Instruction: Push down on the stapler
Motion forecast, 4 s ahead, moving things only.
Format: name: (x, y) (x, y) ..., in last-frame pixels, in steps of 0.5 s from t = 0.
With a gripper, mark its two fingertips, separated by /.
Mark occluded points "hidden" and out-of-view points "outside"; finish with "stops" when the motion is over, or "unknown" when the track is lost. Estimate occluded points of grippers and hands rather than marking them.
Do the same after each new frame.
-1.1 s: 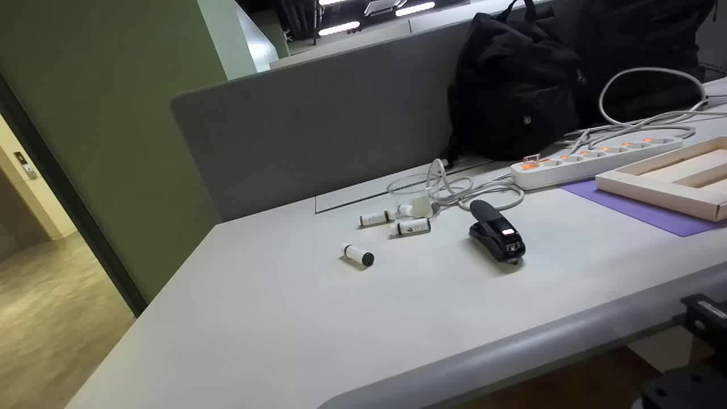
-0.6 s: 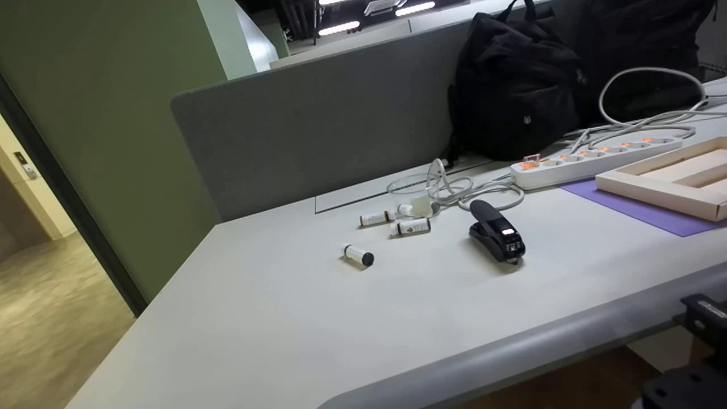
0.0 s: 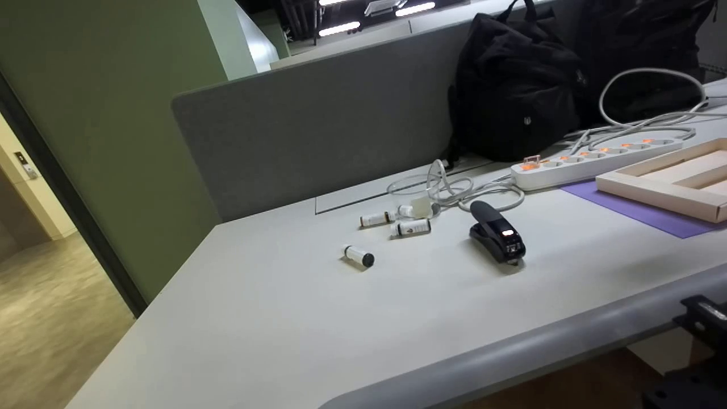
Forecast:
black robot gripper: outside (487, 112)/(522, 108) (456, 173)/(471, 171) (463, 198)/(468, 197) (465, 198)/(471, 196) (479, 205)/(485, 203) (491, 211)/(497, 208) (496, 212)/(502, 210) (501, 214)/(507, 212)

